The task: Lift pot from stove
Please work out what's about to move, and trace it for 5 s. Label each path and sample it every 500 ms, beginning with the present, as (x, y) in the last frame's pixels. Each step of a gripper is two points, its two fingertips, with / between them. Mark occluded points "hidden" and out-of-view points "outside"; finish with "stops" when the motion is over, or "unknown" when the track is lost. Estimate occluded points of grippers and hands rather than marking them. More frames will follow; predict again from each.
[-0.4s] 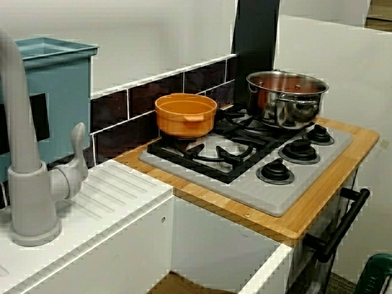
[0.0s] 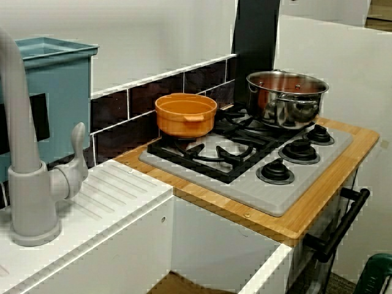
black robot gripper: outside outside (238, 2)/(263, 22) (231, 15)/(256, 34) (219, 37)/(245, 55) (207, 59)/(234, 75) (198, 76)/(225, 92) (193, 87)/(219, 102) (191, 92)/(216, 107) (190, 96)/(215, 112) (191, 100)/(215, 117)

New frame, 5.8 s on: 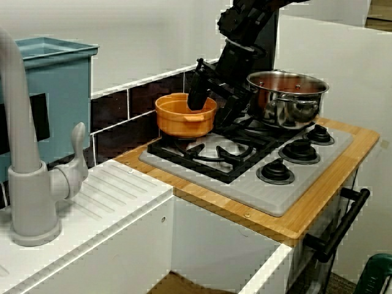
orange pot: (186, 115) (186, 115) (186, 115) (183, 111) (178, 105) (178, 71) (178, 36) (182, 17) (187, 9) (192, 2) (194, 1)
black robot gripper: (194, 109)/(219, 127) (193, 112)/(216, 128) (193, 116)/(213, 130) (193, 115)/(208, 126) (194, 111)/(202, 118) (195, 77)/(202, 84) (195, 43)/(203, 50) (198, 24)/(205, 31) (202, 15)/(210, 22) (206, 8)/(214, 15) (209, 7)/(217, 14)

